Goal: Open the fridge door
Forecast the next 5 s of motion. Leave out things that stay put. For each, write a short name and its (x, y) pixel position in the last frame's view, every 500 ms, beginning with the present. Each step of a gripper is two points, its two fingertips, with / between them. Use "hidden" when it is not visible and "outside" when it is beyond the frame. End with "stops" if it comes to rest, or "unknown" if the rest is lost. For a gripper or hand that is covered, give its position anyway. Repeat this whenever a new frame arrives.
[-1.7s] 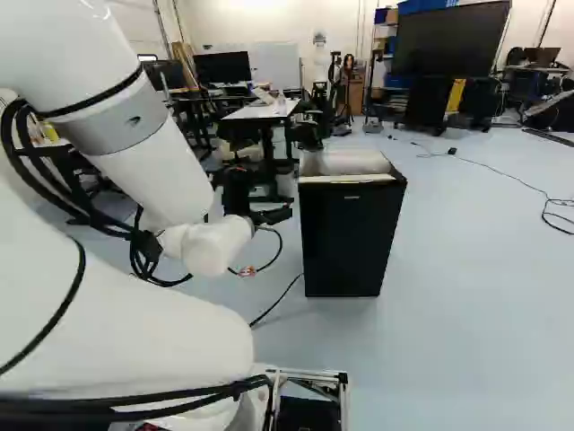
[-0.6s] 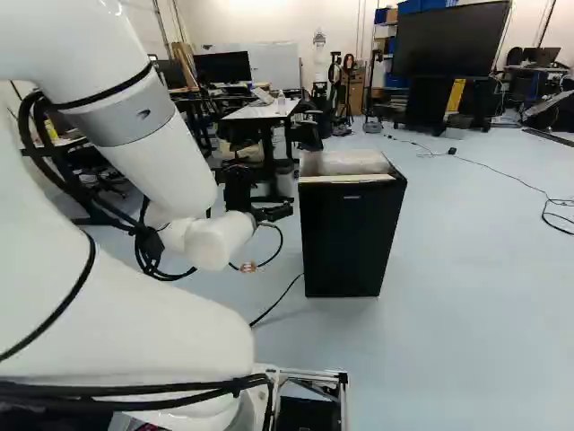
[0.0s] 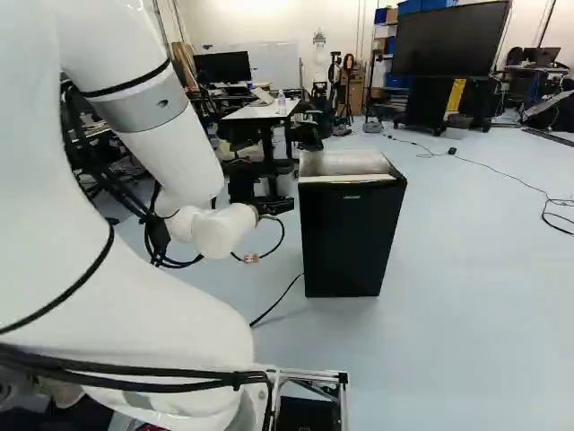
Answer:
robot's right gripper: (250, 199)/(288, 200) (251, 194)/(288, 196) (250, 190)/(286, 192) (250, 186)/(284, 189) (252, 179)/(285, 184) (255, 172)/(287, 179) (263, 174)/(293, 183) (273, 178)/(302, 190) (283, 183)/(309, 198) (288, 188)/(312, 204) (285, 186)/(309, 202)

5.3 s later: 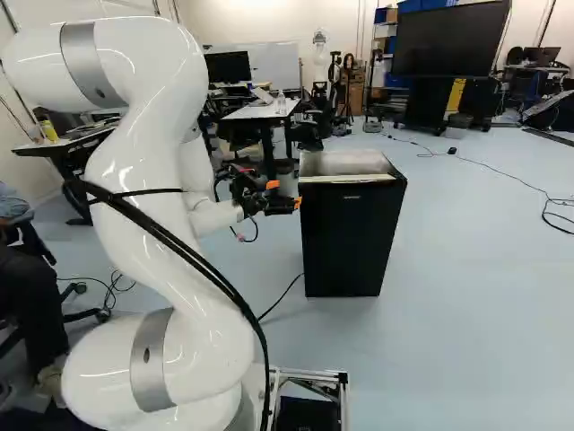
robot's right gripper: (279, 185)/(303, 200) (278, 187)/(300, 202) (280, 194)/(301, 208) (283, 199)/(303, 213) (285, 198)/(304, 214) (288, 198)/(306, 214) (290, 198)/(308, 215) (292, 198)/(309, 215) (294, 198)/(310, 217) (295, 197)/(310, 216) (301, 199)/(314, 219)

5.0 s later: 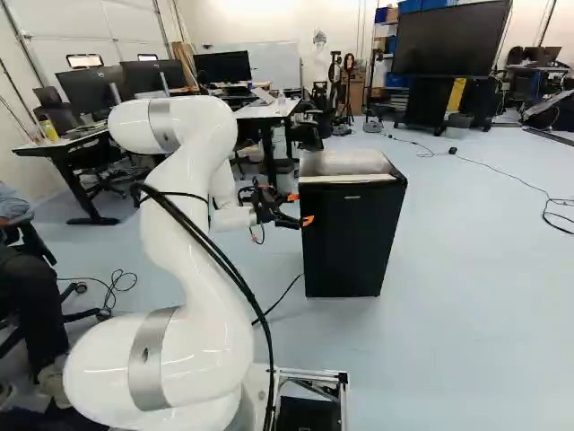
black mini fridge door: (349, 237) (354, 244) (362, 254) (370, 261) (375, 265) stops
robot's right gripper: (301, 199)/(314, 219) (315, 210)/(325, 234) (330, 233)/(330, 262) (341, 253)/(334, 286) (347, 264)/(339, 298) (346, 260)/(339, 294) (341, 251)/(335, 284) (341, 240)/(334, 272) (348, 228)/(339, 260) (356, 219)/(346, 251) (365, 212)/(357, 245)

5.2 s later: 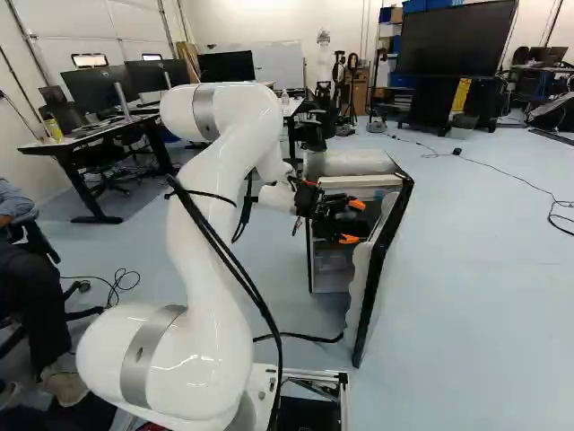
black mini fridge door: (378, 268) (378, 268) (379, 268) (386, 271) (397, 273) (404, 274) stops
robot's right gripper: (365, 209)/(359, 242) (366, 202)/(365, 233) (380, 200)/(377, 232) (396, 199)/(393, 232) (414, 200)/(410, 234) (416, 197)/(414, 232) (422, 197)/(422, 232) (426, 205)/(427, 241) (413, 205)/(419, 240) (395, 207)/(407, 240) (382, 210)/(396, 242)

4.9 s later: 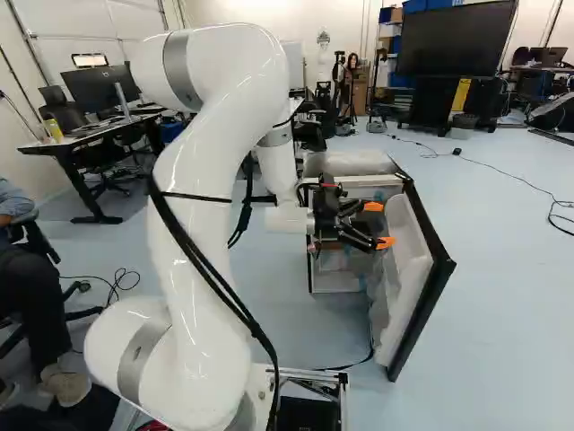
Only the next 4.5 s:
robot's right gripper: (383, 210)/(397, 242) (381, 209)/(395, 241) (375, 205)/(392, 235) (362, 197)/(384, 225) (341, 189)/(368, 212) (310, 185)/(342, 202) (282, 189)/(318, 200) (262, 197)/(300, 202) (250, 203)/(290, 205) (247, 206)/(286, 206)

